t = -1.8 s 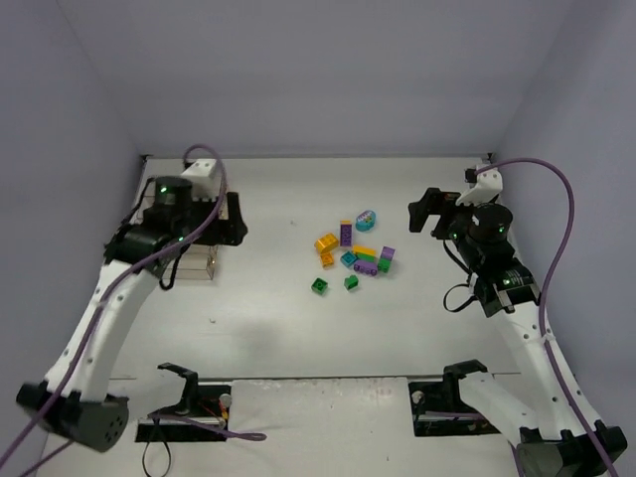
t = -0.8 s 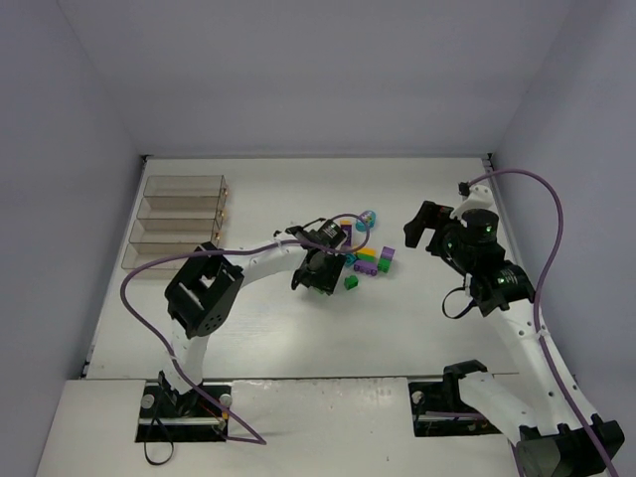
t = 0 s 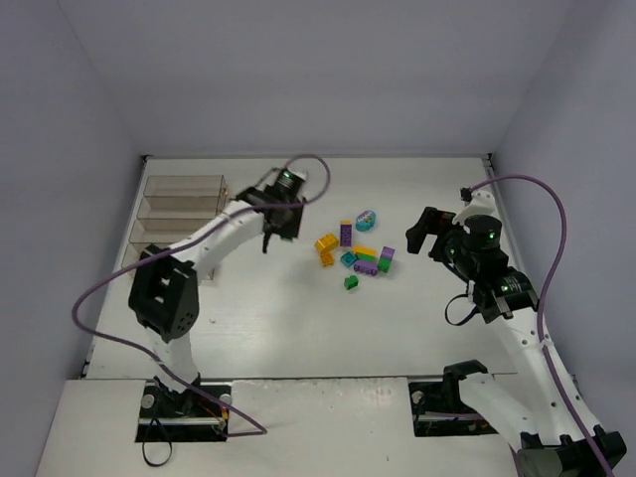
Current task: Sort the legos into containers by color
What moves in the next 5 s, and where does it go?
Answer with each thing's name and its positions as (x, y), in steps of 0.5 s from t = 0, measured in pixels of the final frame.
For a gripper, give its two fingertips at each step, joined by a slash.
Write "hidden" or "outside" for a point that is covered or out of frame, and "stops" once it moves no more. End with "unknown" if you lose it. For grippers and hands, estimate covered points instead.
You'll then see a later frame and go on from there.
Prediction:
small green brick: (351, 282) (351, 282) (351, 282) (351, 282) (351, 282) (350, 283) (345, 284) hidden (183, 190) hidden hidden
robot's left gripper: (286, 231)/(293, 233) (210, 163)/(217, 163) (200, 177)/(206, 176) (192, 179)/(209, 177) (283, 214)/(305, 218) (341, 278)/(361, 290) (351, 280)/(355, 282) (264, 196)/(268, 196) (188, 184)/(192, 183) (180, 178)/(184, 177) (180, 180)/(190, 178)
robot's right gripper: (408, 232)/(443, 238) (409, 236)/(444, 240) (411, 237)/(447, 241) (412, 237)/(447, 241) (413, 238)/(449, 241) (416, 240)/(453, 244) stops

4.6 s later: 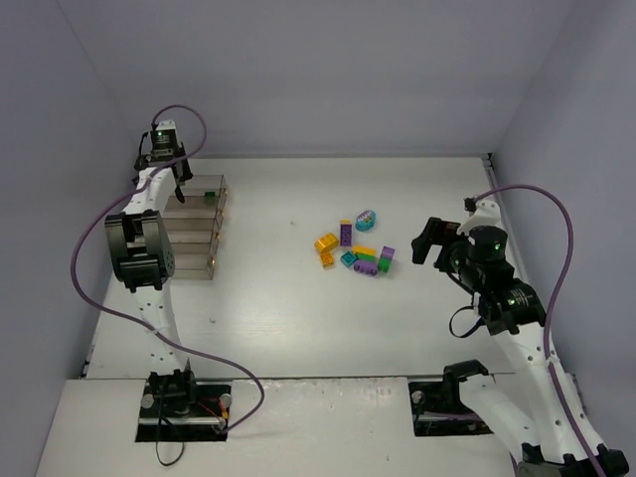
small orange brick: (327, 260) (327, 260) (327, 260) (327, 260) (313, 263) hidden (193, 209) (194, 218) (195, 227) hidden (195, 227)
robot's left gripper: (179, 176)/(185, 175) (184, 185)/(195, 182) (314, 232)/(333, 237) (314, 259)/(334, 260) (318, 262)/(323, 262) (234, 211)/(241, 210) (188, 210)/(194, 209) (185, 214)/(201, 210) (231, 194)/(250, 195) (309, 237)/(322, 247) (322, 237)/(335, 247)

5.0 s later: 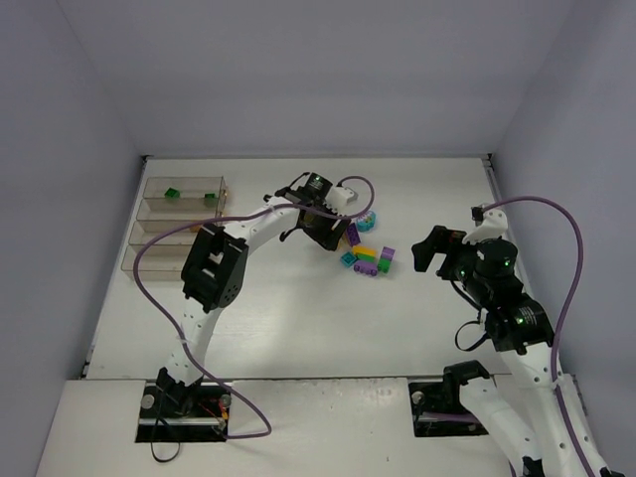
robot's left gripper: (322, 237)/(335, 247) (323, 233)/(340, 238) (327, 234)/(343, 239) (326, 232)/(343, 236) (318, 231)/(331, 233) (314, 231)/(328, 233) (318, 229)/(325, 231) (213, 193)/(221, 191) (165, 210)/(171, 206) (170, 209)/(174, 204) (174, 216)/(177, 210)

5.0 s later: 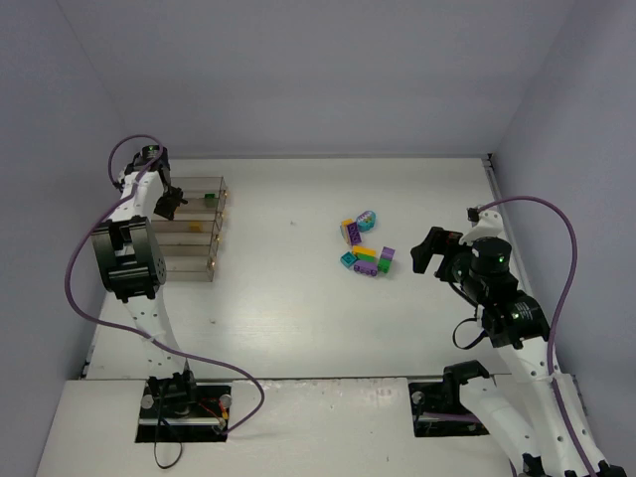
small teal brick: (348, 259) (348, 259) (348, 259) hidden hidden hidden hidden hidden (191, 246) stops
robot's left gripper: (174, 216)/(177, 210) (174, 217)/(180, 204) (270, 201)/(282, 199) (339, 258)/(353, 267) (339, 257)/(353, 267) (344, 257)/(349, 260) (227, 211)/(235, 211) (180, 230)/(188, 228) (182, 235)/(196, 232) (221, 207)/(237, 206) (342, 194)/(355, 200)

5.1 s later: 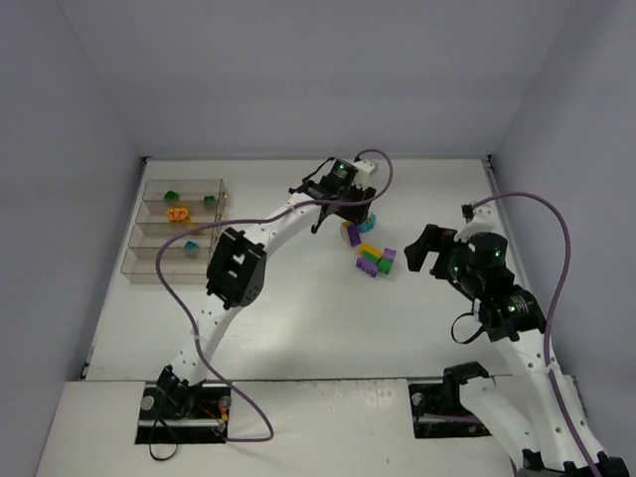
teal oval printed brick: (366, 221) (366, 220) (365, 220) hidden (212, 212) (173, 221) (166, 233) (172, 239) (176, 241) hidden (176, 241)
robot's left gripper: (352, 209)/(365, 215) (362, 215)/(374, 221) (364, 216)/(370, 220) (348, 209)/(355, 213) (255, 185)/(264, 185) (159, 222)/(166, 216) (157, 233)/(161, 226) (156, 240)/(167, 221) (207, 206)/(230, 197) (238, 235)/(261, 234) (241, 250)/(264, 249)
robot's right gripper: (407, 248)/(440, 252) (406, 251)/(440, 255) (407, 251)/(440, 256) (408, 252)/(441, 257) (407, 253)/(440, 258) (406, 257)/(439, 262) (406, 257)/(439, 262) (406, 257)/(439, 262) (400, 255)/(426, 258) (375, 251)/(398, 250) (350, 240)/(371, 230)

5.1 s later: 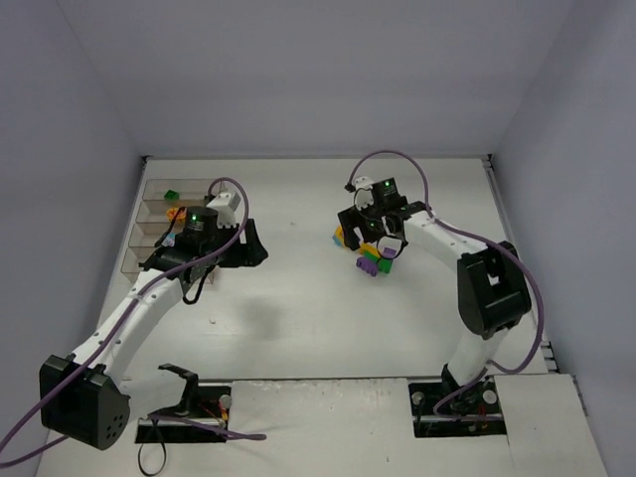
purple and yellow brick stack: (348, 236) (348, 236) (346, 220) (343, 211) (334, 236) (330, 248) (330, 249) (331, 253) (338, 257) (347, 256) (352, 255)
small teal brick: (338, 238) (338, 238) (335, 222) (330, 213) (319, 237) (315, 247) (316, 249) (316, 253) (300, 244) (254, 232) (192, 236)
robot's left gripper: (243, 252)/(265, 252) (243, 259)/(265, 260) (245, 259)/(267, 260) (276, 238)/(292, 242) (299, 230)/(307, 240) (315, 242)/(320, 252) (318, 248)/(320, 251) (318, 251)/(319, 255) (304, 242)/(306, 245) (221, 223)/(227, 221) (183, 232)/(190, 229)
robot's right gripper: (346, 242)/(366, 231) (340, 240)/(357, 230) (344, 236)/(350, 232) (332, 224)/(336, 218) (324, 252)/(325, 246) (321, 263)/(322, 257) (321, 264)/(323, 258) (322, 268)/(323, 262) (332, 272)/(333, 266) (337, 267)/(340, 261) (342, 266)/(345, 260)

